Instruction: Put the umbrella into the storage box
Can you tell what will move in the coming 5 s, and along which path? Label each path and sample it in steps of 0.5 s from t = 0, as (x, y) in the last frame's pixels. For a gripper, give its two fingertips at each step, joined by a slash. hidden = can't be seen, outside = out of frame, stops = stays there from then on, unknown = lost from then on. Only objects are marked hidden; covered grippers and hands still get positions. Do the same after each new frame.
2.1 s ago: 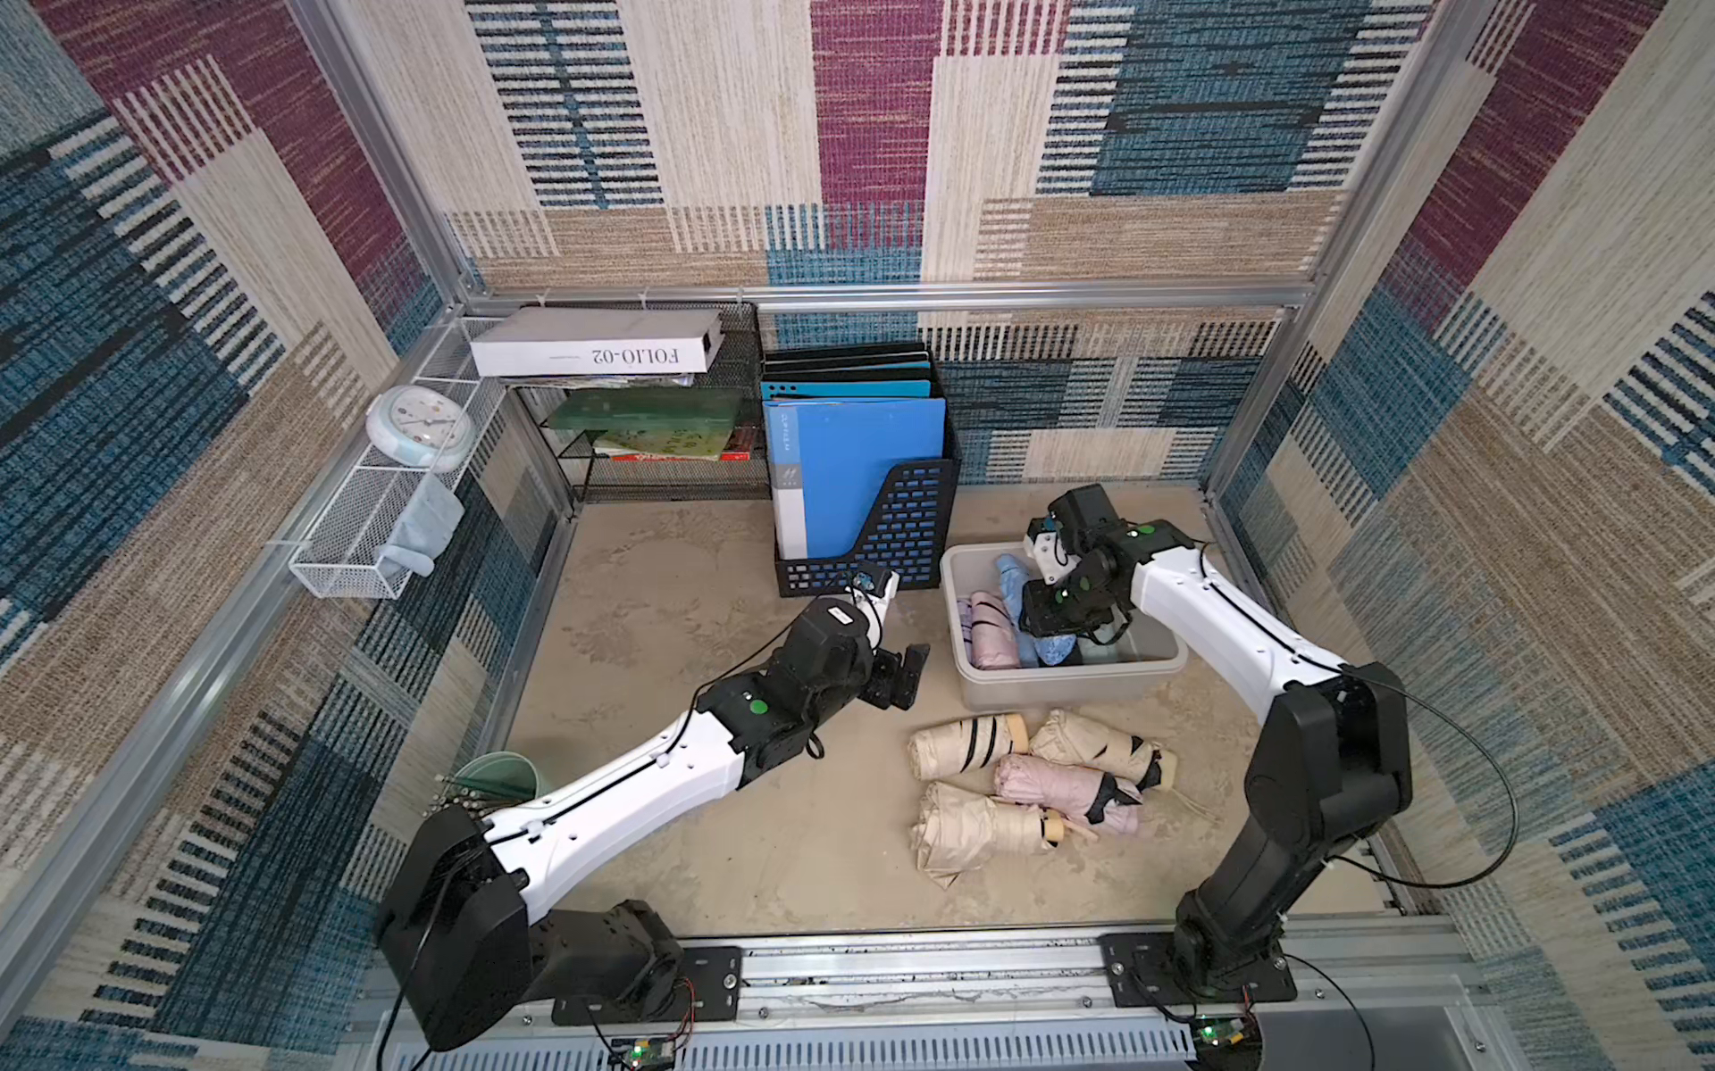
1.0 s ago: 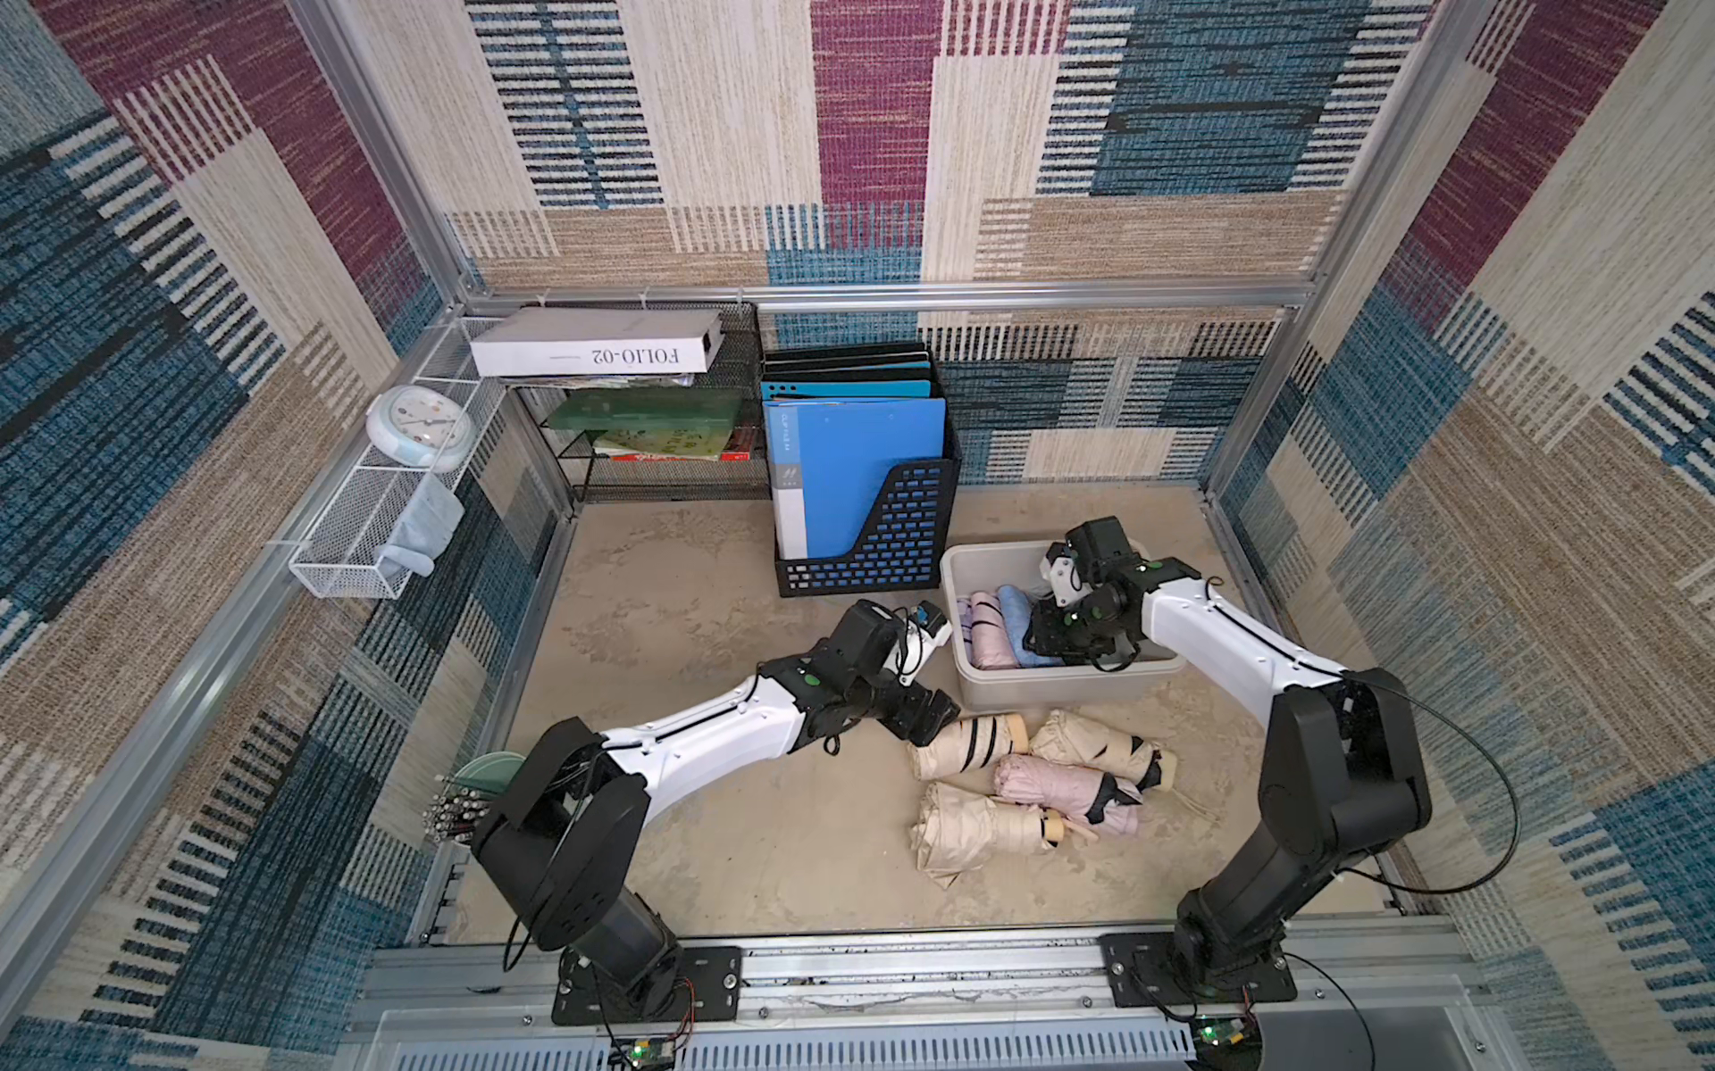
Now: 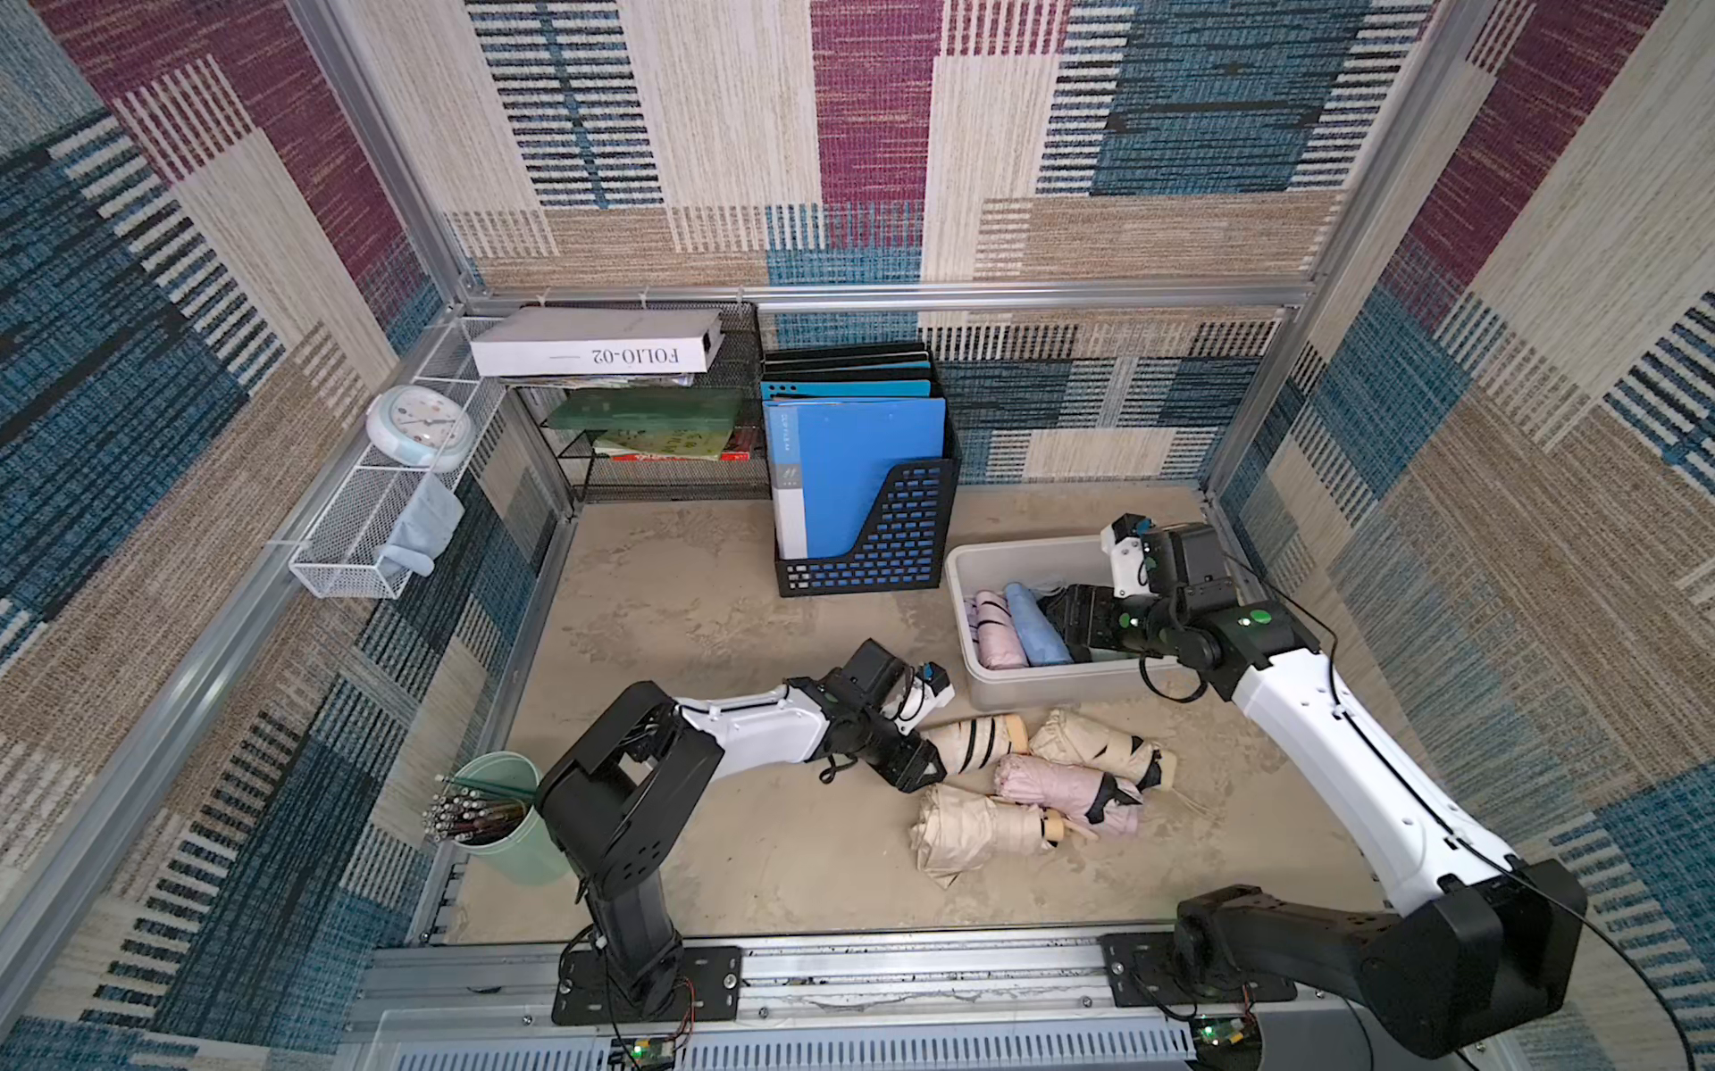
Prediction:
beige umbrella with black stripes: (967, 744) (956, 738) (909, 708) (874, 629) (890, 582) (897, 571) (904, 562) (988, 563) (1080, 572) (1095, 592) (1108, 608)
robot's left gripper: (918, 758)/(943, 779) (924, 770)/(936, 778) (880, 756)/(897, 763) (852, 673)/(870, 679) (868, 636)/(887, 645) (868, 621)/(889, 631) (870, 614)/(892, 624) (867, 606)/(924, 636) (861, 626)/(916, 642) stops
robot's right gripper: (1050, 612)/(1100, 618) (1050, 604)/(1099, 608) (1037, 608)/(1084, 618) (923, 624)/(969, 642) (867, 594)/(910, 619) (856, 559)/(885, 582) (865, 554)/(882, 569) (966, 533)/(988, 544) (1059, 586)/(1088, 582) (1090, 600)/(1119, 595) (1087, 608)/(1136, 598)

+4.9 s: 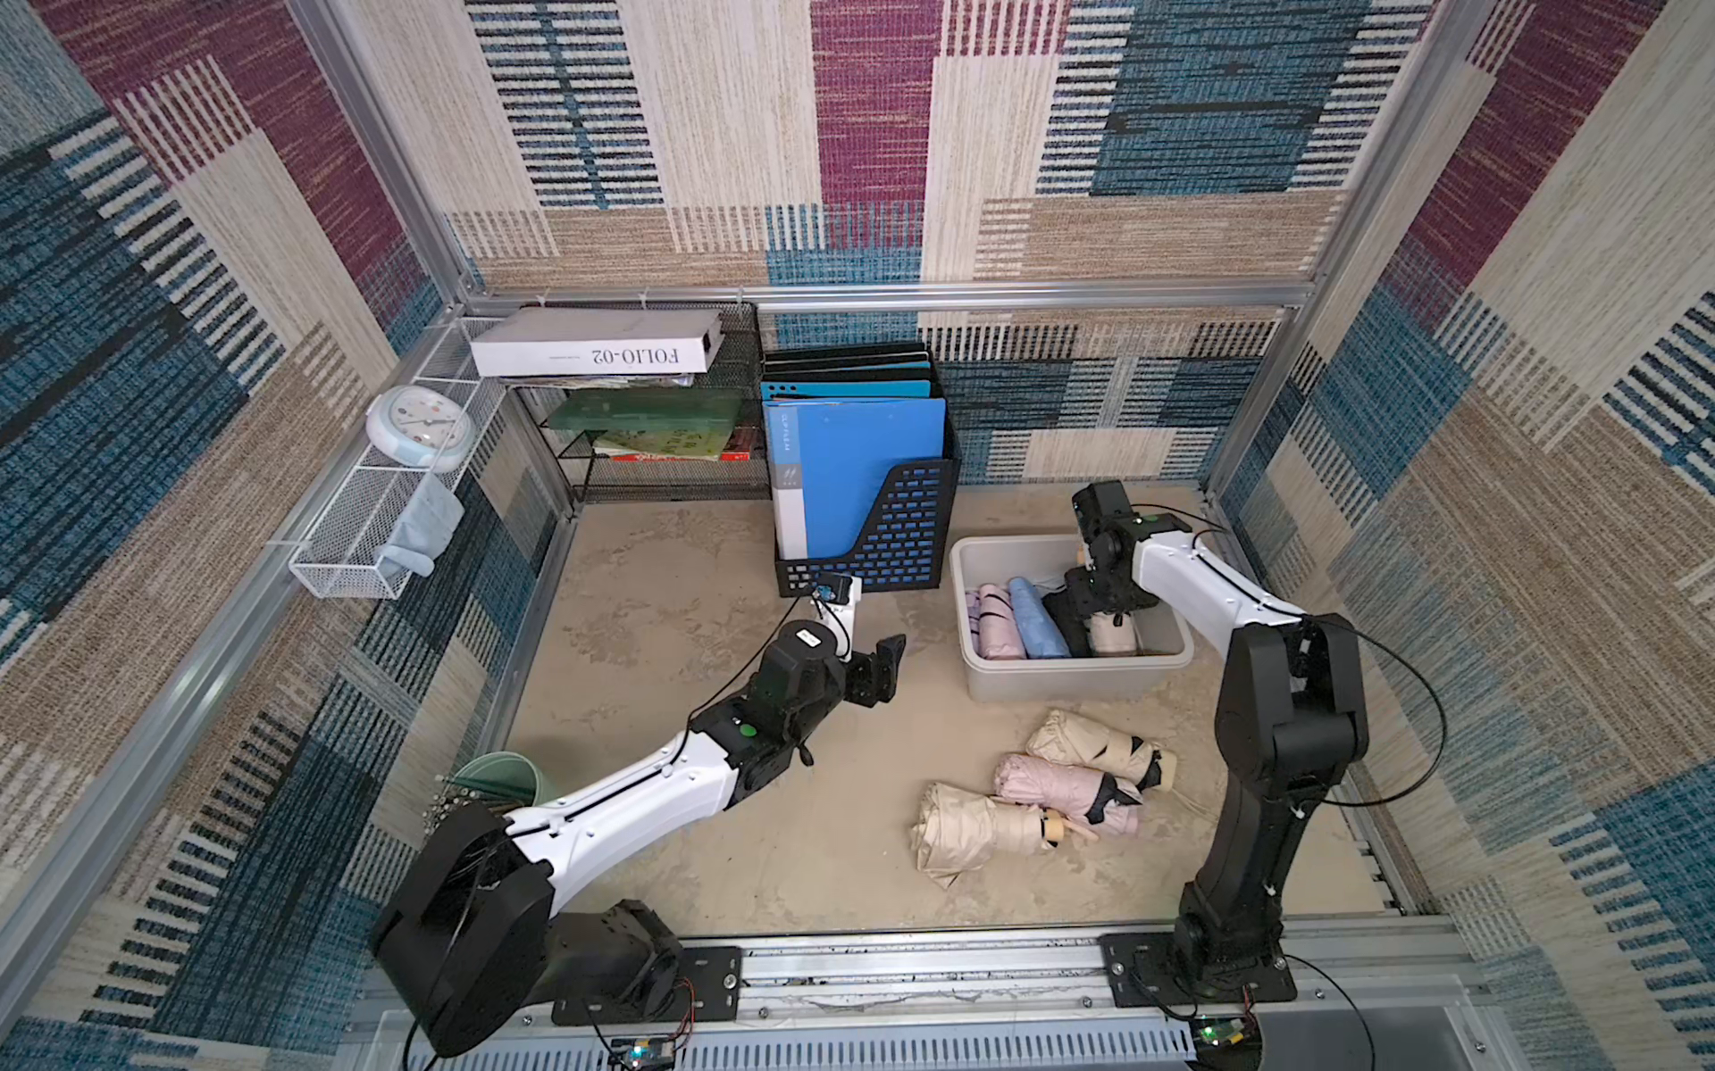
plain beige umbrella: (983, 827) (983, 827) (983, 827) (983, 827) (983, 827) (983, 827) (979, 826) (975, 798) (973, 736) (962, 682) (950, 627)
robot's left gripper: (850, 627)/(903, 640) (860, 640)/(909, 661) (883, 670)/(925, 703) (955, 763)/(973, 829) (970, 789)/(971, 863) (961, 799)/(958, 862) (958, 816)/(957, 842) (940, 812)/(943, 834) (949, 711)/(965, 727) (925, 629)/(942, 633) (936, 615)/(951, 618)
robot's right gripper: (1086, 607)/(1130, 598) (1098, 605)/(1135, 600) (1093, 604)/(1128, 603) (1077, 570)/(1126, 575) (1103, 577)/(1155, 587) (1108, 586)/(1159, 598) (1108, 587)/(1159, 598) (1101, 577)/(1149, 586) (1086, 573)/(1127, 582) (984, 600)/(1021, 600) (932, 602)/(973, 595)

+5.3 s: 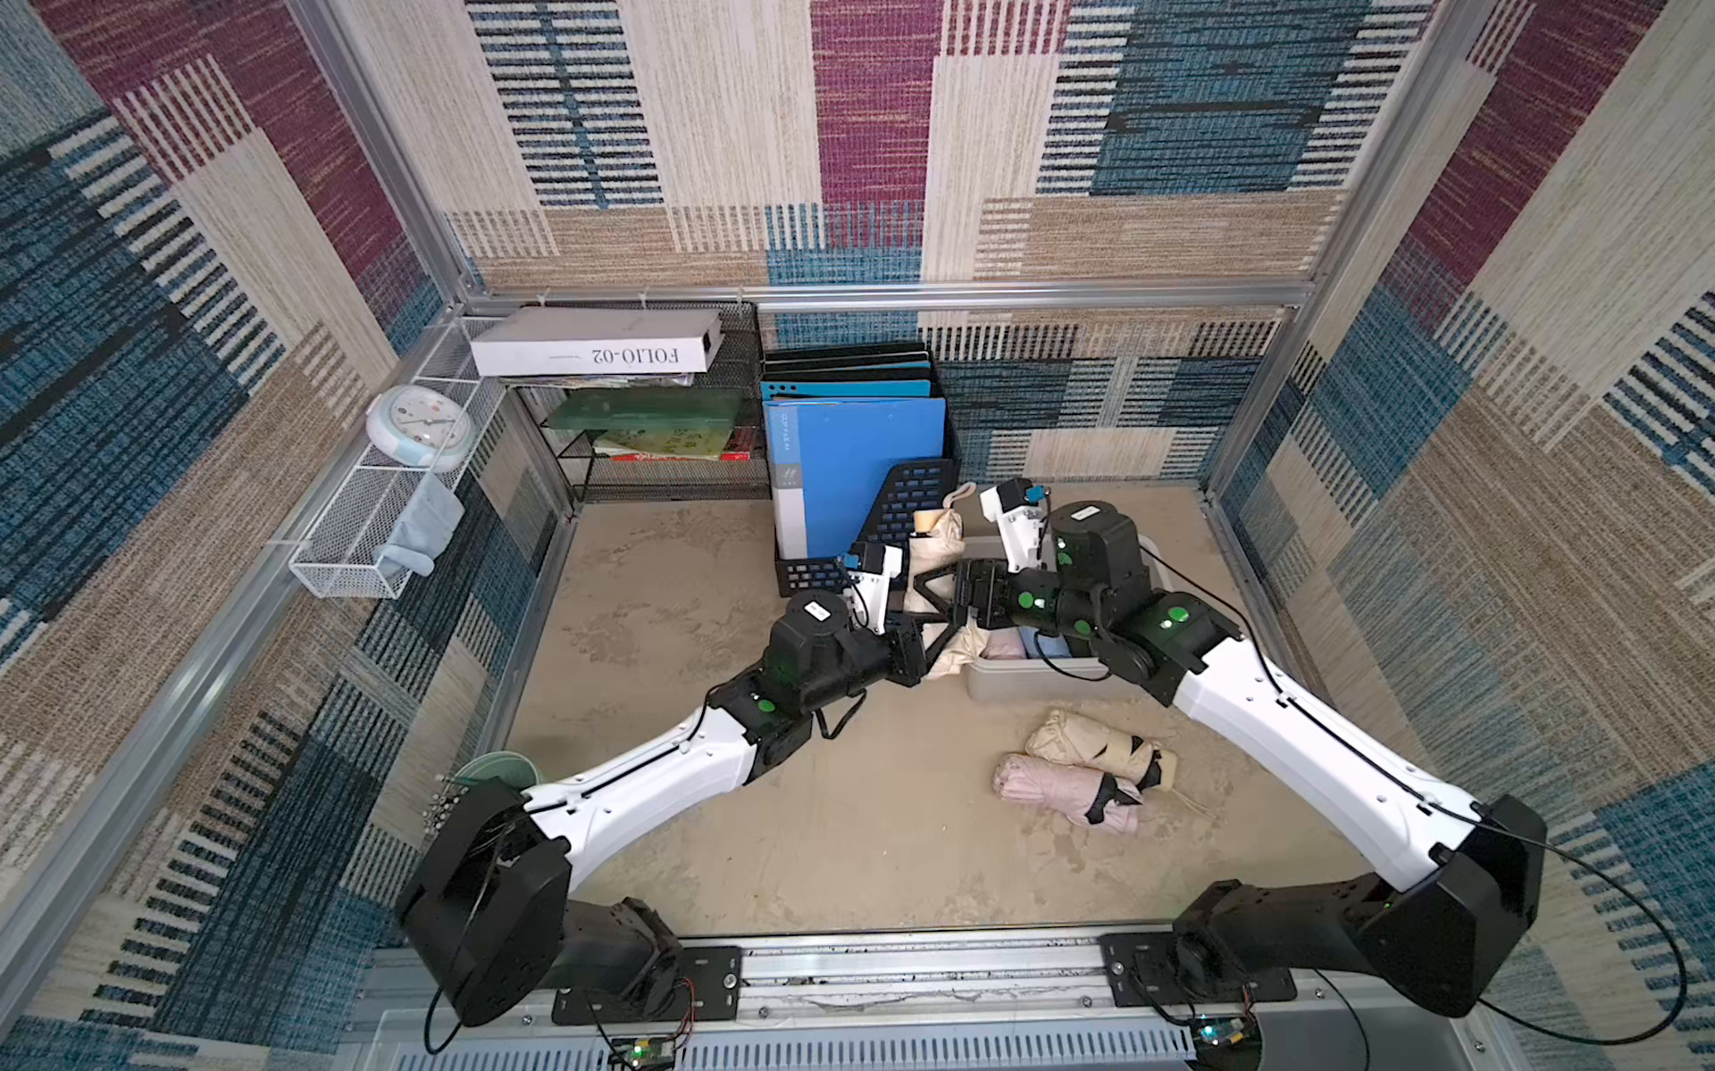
plain beige umbrella: (943, 594) (945, 594) (948, 599) (972, 593) (1064, 592) (1083, 598) (1079, 603) stops
robot's left gripper: (943, 618)/(958, 621) (944, 620)/(959, 623) (934, 625)/(958, 631) (912, 617)/(972, 647) (870, 646)/(932, 660) (841, 666)/(905, 667) (854, 657)/(919, 660) (879, 653)/(940, 663) (1004, 715)/(1038, 781) (1063, 761)/(1059, 832) (1051, 764)/(1043, 823)
robot's right gripper: (916, 582)/(961, 580) (903, 575)/(938, 577) (905, 581)/(926, 583) (932, 574)/(955, 577) (1051, 567)/(1078, 569) (1059, 585)/(1086, 583) (1050, 600)/(1075, 597) (1041, 601)/(1088, 593) (1073, 604)/(1110, 603) (1067, 608)/(1112, 614) (1113, 576)/(1165, 589)

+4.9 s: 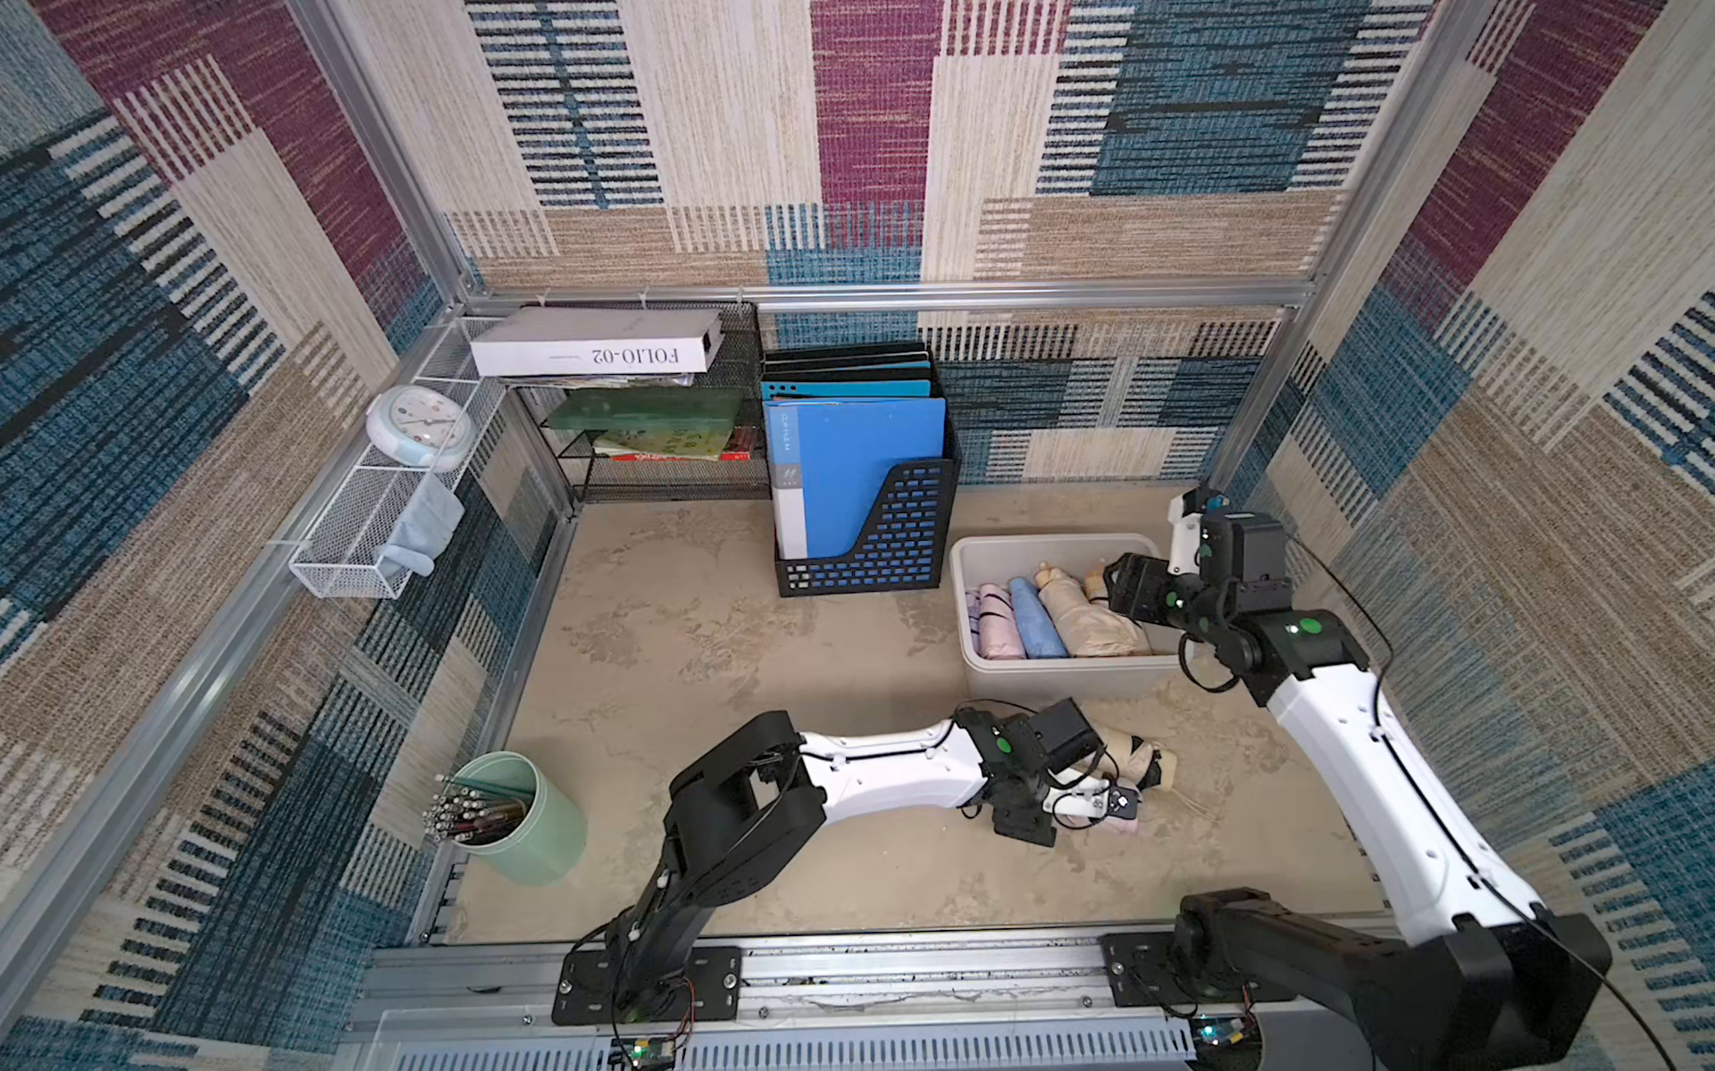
pink umbrella with black trim: (1067, 793) (1067, 793) (1047, 804) (1028, 789) (965, 706) (939, 648) (958, 631) (978, 613) (994, 606) (1009, 599) (1014, 596)
robot's left gripper: (1051, 765)/(1043, 827) (1040, 768)/(1034, 817) (1024, 790)/(1022, 810) (988, 803)/(990, 825) (951, 722)/(967, 736) (941, 672)/(954, 677) (978, 674)/(986, 681) (987, 650)/(994, 655) (968, 636)/(995, 649) (931, 632)/(971, 646) (899, 651)/(943, 660)
robot's right gripper: (1107, 572)/(1160, 584) (1122, 579)/(1171, 597) (1124, 578)/(1173, 597) (1125, 582)/(1174, 600) (1080, 591)/(1122, 603) (968, 642)/(995, 637) (961, 639)/(976, 630) (958, 609)/(966, 606) (986, 580)/(996, 581) (1023, 577)/(1038, 582) (990, 599)/(1006, 603)

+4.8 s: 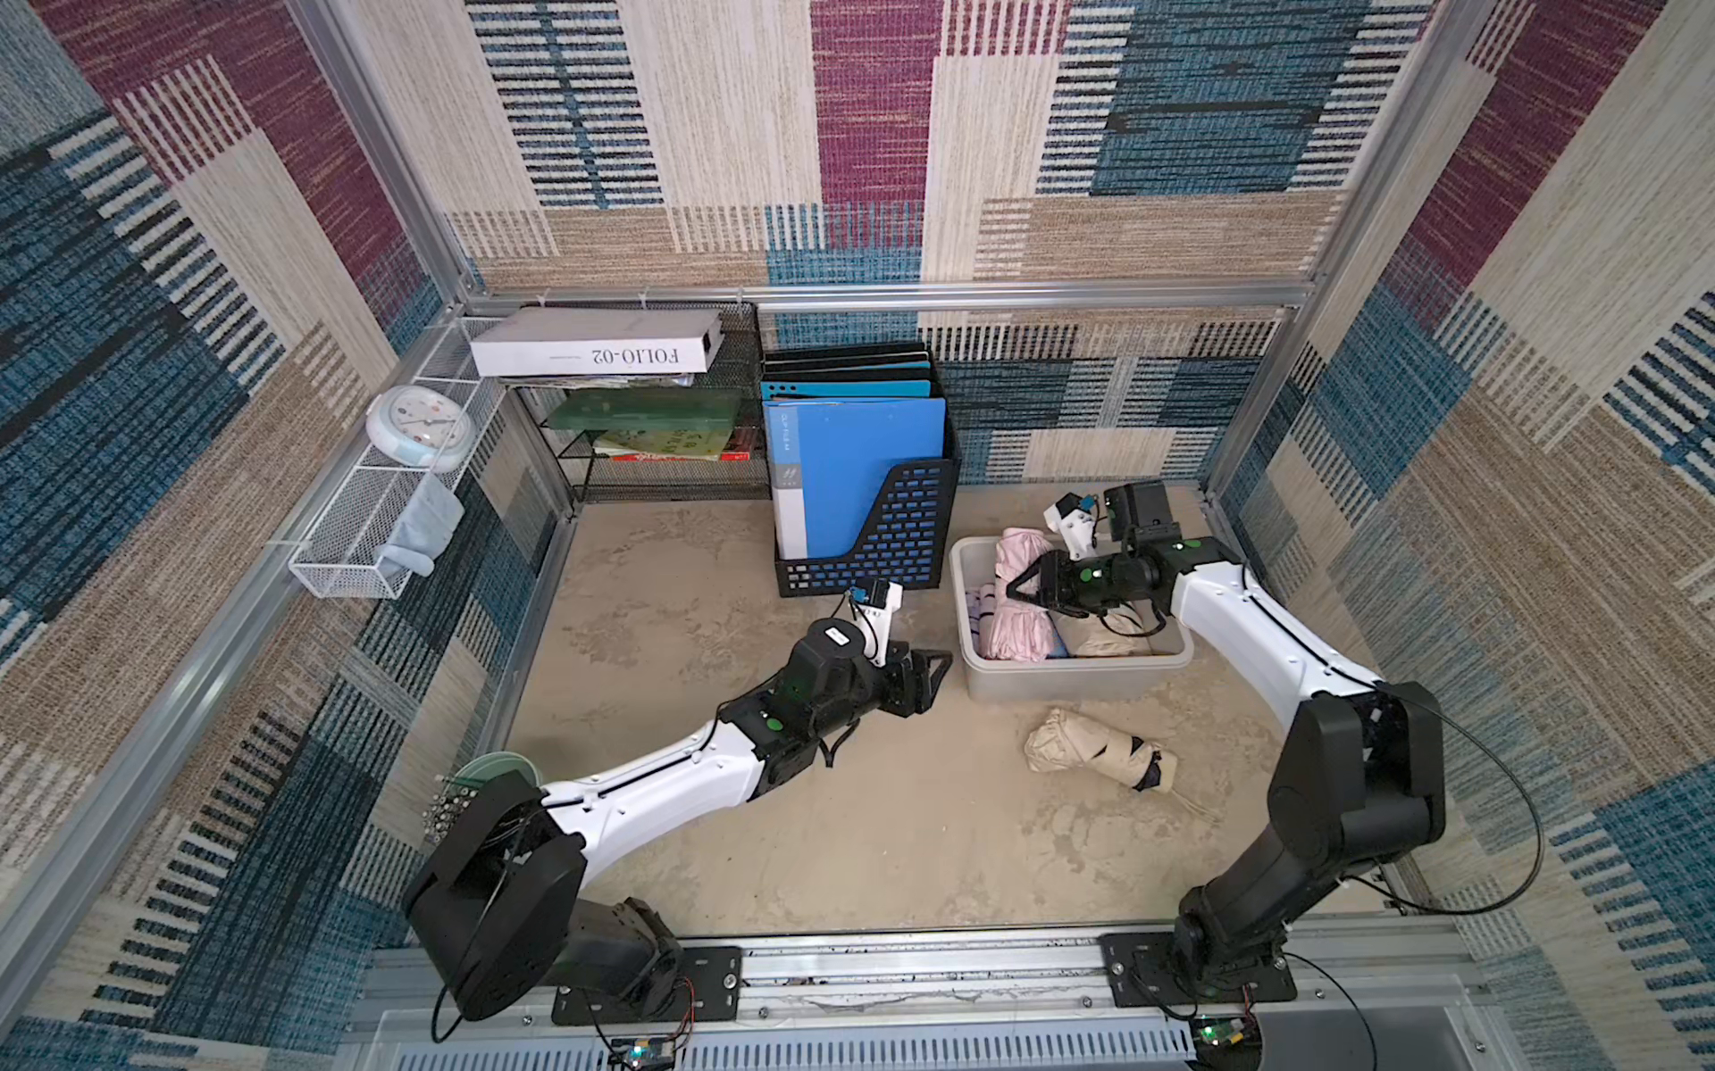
beige umbrella with black trim: (1101, 750) (1101, 750) (1101, 750) (1101, 750) (1101, 750) (1101, 751) (1101, 753) (1099, 757) (1088, 769) (1075, 771) (1067, 766)
robot's left gripper: (909, 647)/(951, 658) (883, 652)/(928, 657) (866, 654)/(911, 659) (943, 670)/(985, 704) (1079, 750)/(1091, 812) (1124, 753)/(1117, 809) (1111, 740)/(1103, 790) (1101, 755)/(1097, 792) (1070, 759)/(1065, 811) (1060, 739)/(1054, 797) (1051, 735)/(1045, 778)
robot's right gripper: (1008, 590)/(1024, 595) (981, 611)/(1000, 616) (1012, 590)/(1058, 594) (1091, 663)/(1138, 686) (1144, 652)/(1189, 685) (1225, 622)/(1275, 658) (1239, 624)/(1291, 660) (1232, 631)/(1282, 668) (1228, 631)/(1278, 669) stops

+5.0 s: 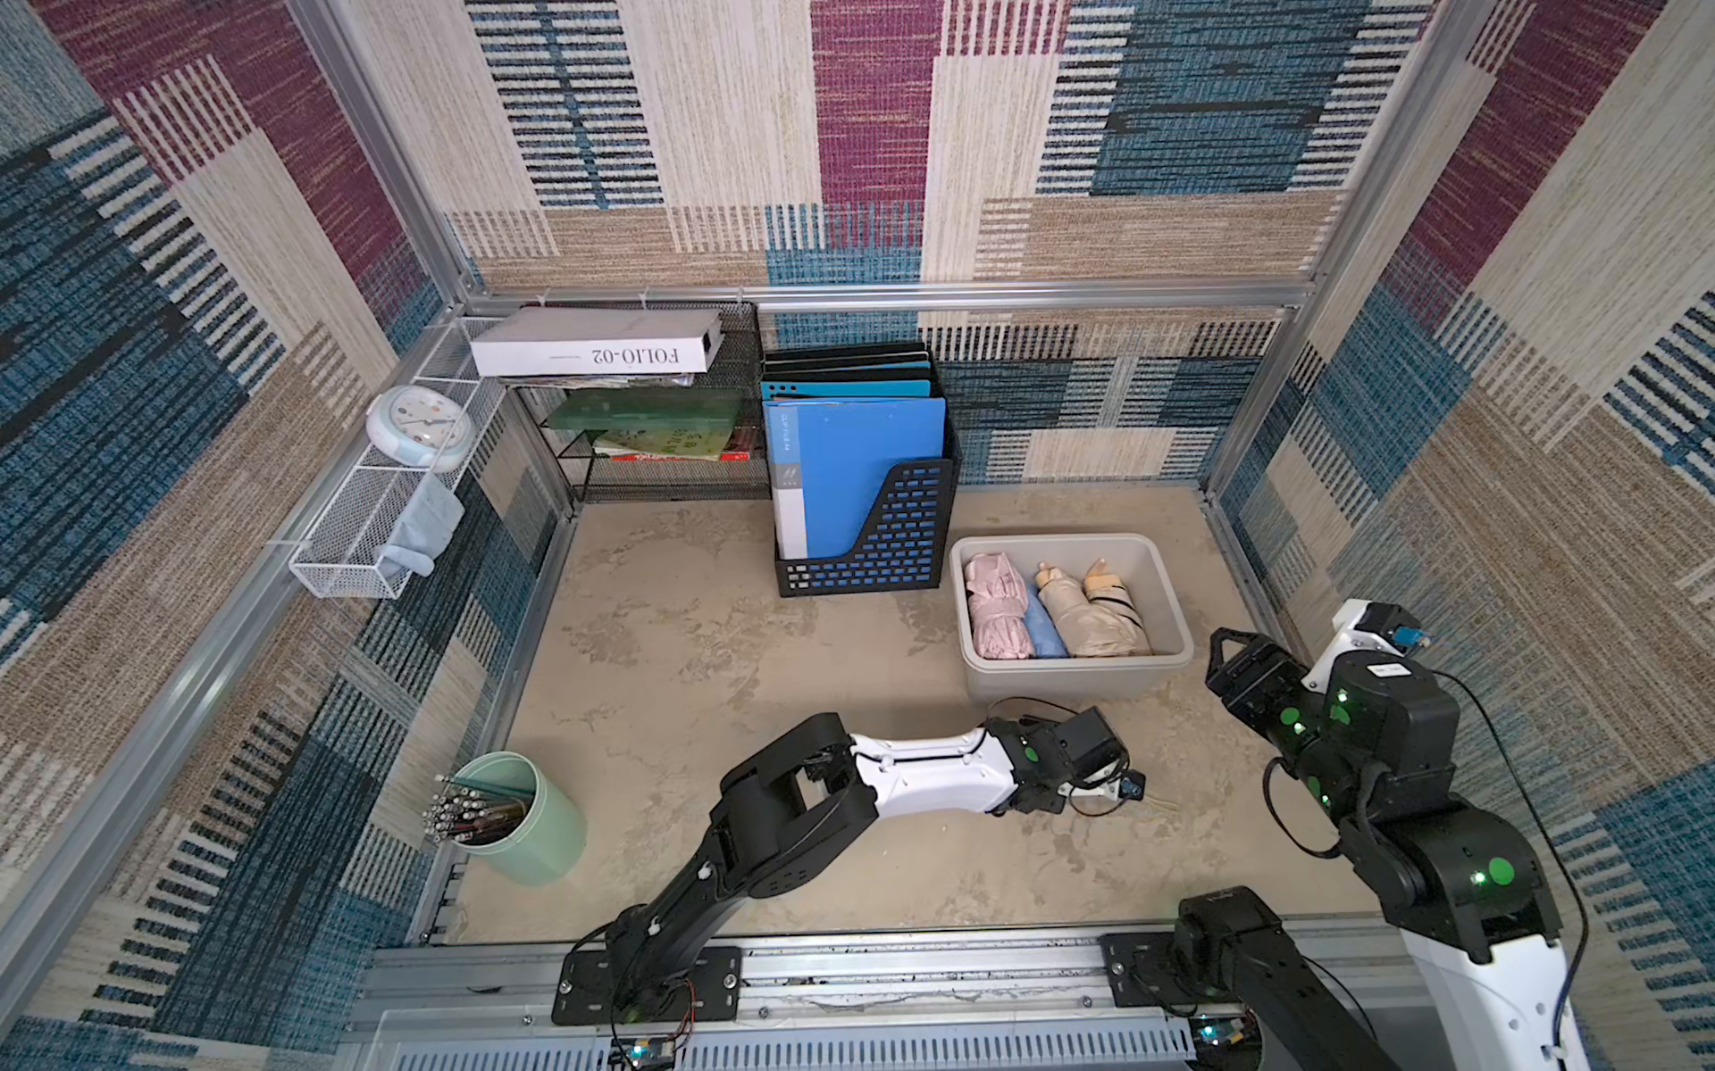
beige umbrella with black trim: (1067, 766) (1053, 768) (1024, 758) (987, 673) (1004, 635) (1026, 635) (1037, 612) (1047, 589) (1052, 582) (1051, 597) (1053, 605)
robot's left gripper: (1051, 735)/(1045, 778) (1032, 763)/(1031, 773) (1001, 757)/(1007, 774) (974, 673)/(986, 680) (1004, 642)/(1012, 647) (1026, 650)/(1031, 654) (1027, 645)/(1035, 651) (985, 628)/(1016, 646) (853, 610)/(908, 618) (784, 616)/(841, 612) (758, 616)/(815, 605)
robot's right gripper: (1217, 633)/(1266, 670) (1208, 629)/(1257, 666) (1188, 619)/(1239, 651) (1085, 621)/(1127, 633) (1030, 643)/(1058, 642) (1015, 626)/(1033, 620) (1014, 614)/(1021, 611) (1015, 590)/(1026, 590) (1048, 570)/(1066, 571) (1033, 599)/(1050, 598) (1036, 582)/(1081, 580)

